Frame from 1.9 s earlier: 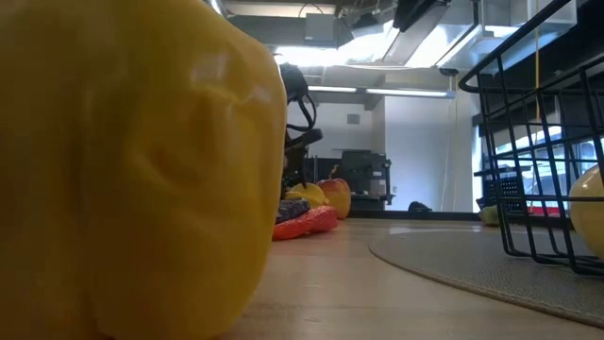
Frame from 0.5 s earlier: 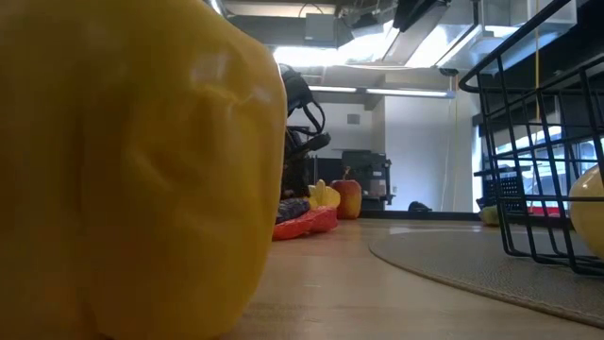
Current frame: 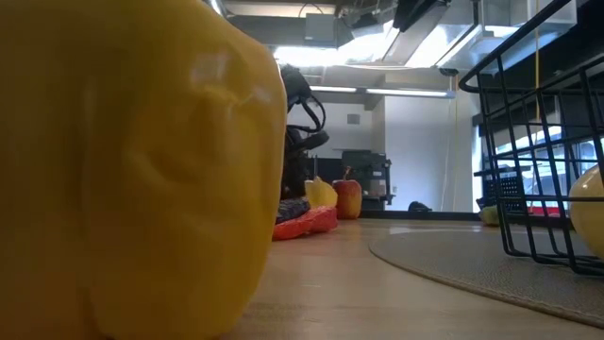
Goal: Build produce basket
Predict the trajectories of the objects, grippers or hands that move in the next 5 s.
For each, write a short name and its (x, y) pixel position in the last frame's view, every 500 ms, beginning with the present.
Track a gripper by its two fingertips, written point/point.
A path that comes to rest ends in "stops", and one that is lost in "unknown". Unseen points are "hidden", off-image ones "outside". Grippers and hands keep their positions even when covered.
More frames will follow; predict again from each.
yellow star fruit: (318, 195) (326, 186) (342, 194) (350, 202) (350, 202) (350, 202) (350, 202) (351, 198) (354, 187) (358, 140) (362, 69)
robot's left gripper: (305, 195)/(305, 195) (308, 184)/(308, 184) (305, 164)/(305, 164) (303, 147)/(303, 147) (284, 108)/(284, 108) (267, 104)/(267, 104) (247, 85)/(247, 85) (244, 83)/(244, 83) (237, 86)/(237, 86) (224, 68)/(224, 68) (219, 56)/(219, 56)
robot's right gripper: (394, 33)/(399, 35) (393, 33)/(399, 35) (404, 27)/(407, 32) (410, 22)/(409, 29) (388, 77)/(383, 82) (367, 139)/(359, 141) (351, 176)/(342, 176) (351, 195)/(345, 194) (350, 186)/(350, 186) (354, 143)/(354, 143) (351, 76)/(351, 76)

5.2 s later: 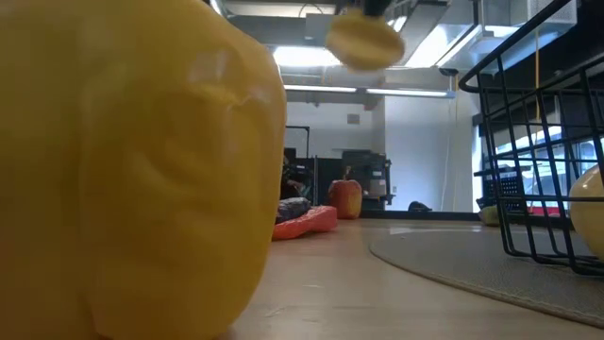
robot's left gripper: (218, 53)/(218, 53) (219, 49)/(219, 49) (218, 47)/(218, 47) (218, 47)/(218, 47) (218, 47)/(218, 47) (217, 47)/(217, 47) (203, 52)/(203, 52) (168, 55)/(168, 55) (128, 48)/(128, 48) (106, 52)/(106, 52) (91, 44)/(91, 44)
robot's right gripper: (362, 37)/(362, 37) outside outside outside outside outside outside outside outside/(405, 9) (402, 4)/(402, 13) (391, 4)/(389, 15)

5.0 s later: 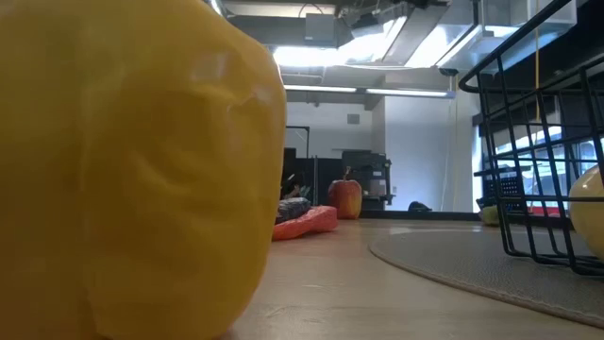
robot's left gripper: (90, 44)/(90, 44) (74, 48)/(74, 48) (70, 50)/(70, 50) (71, 50)/(71, 50) (70, 50)/(70, 50) (76, 49)/(76, 49) (113, 71)/(113, 71) (118, 79)/(118, 79) stops
robot's right gripper: (388, 2)/(385, 13) (329, 34)/(324, 42) (304, 99)/(300, 103) (318, 109)/(313, 112) (314, 116)/(311, 117) (303, 112)/(290, 115) (287, 35)/(273, 56) outside/(266, 4) outside outside outside

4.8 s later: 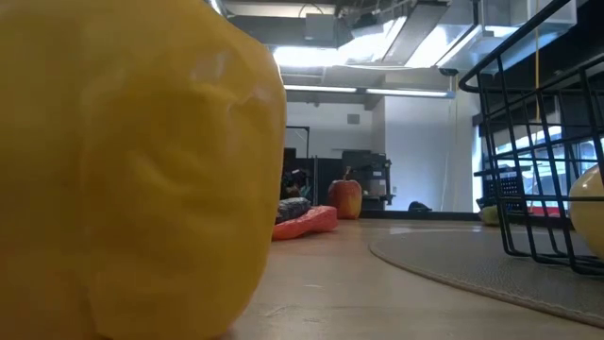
yellow bell pepper: (134, 168) (134, 168) (134, 168) (134, 168) (134, 168) (134, 168) (134, 168) (136, 168) (139, 167) (122, 163) (106, 159)
robot's right gripper: outside outside outside outside (172, 27)/(177, 123) (165, 78)/(171, 155) (161, 113)/(161, 174) (172, 159)/(165, 204) (165, 137)/(162, 197) (139, 126)/(151, 188) (113, 135)/(150, 187)

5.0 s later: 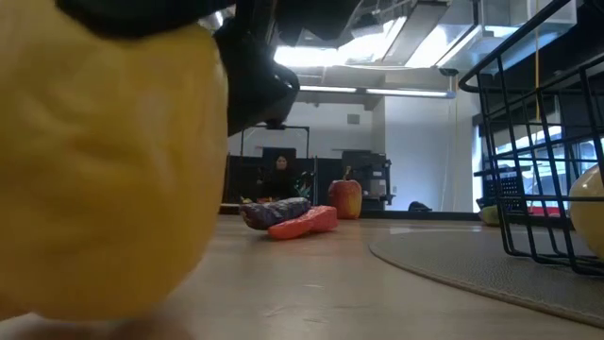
yellow bell pepper: (106, 159) (164, 114) (262, 66) (293, 56) (349, 2) hidden hidden hidden hidden hidden hidden
robot's left gripper: (119, 78)/(119, 78) (119, 78)/(119, 78) (119, 78)/(119, 78) (119, 78)/(119, 78) (123, 77)/(123, 77) (141, 74)/(141, 74) (181, 35)/(181, 35) (189, 36)/(189, 36) (196, 39)/(196, 39) (196, 41)/(196, 41) (206, 26)/(206, 26)
robot's right gripper: (113, 135)/(150, 187) (165, 115)/(197, 167) (261, 61)/(266, 102) (288, 47)/(295, 84) outside outside outside outside outside outside outside

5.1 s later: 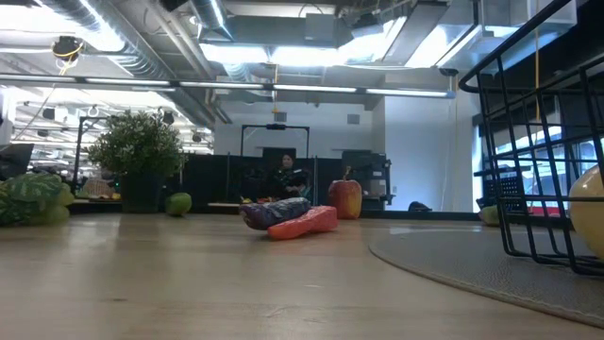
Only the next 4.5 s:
robot's left gripper: (212, 11)/(212, 11) outside outside outside (232, 4)/(232, 4) stops

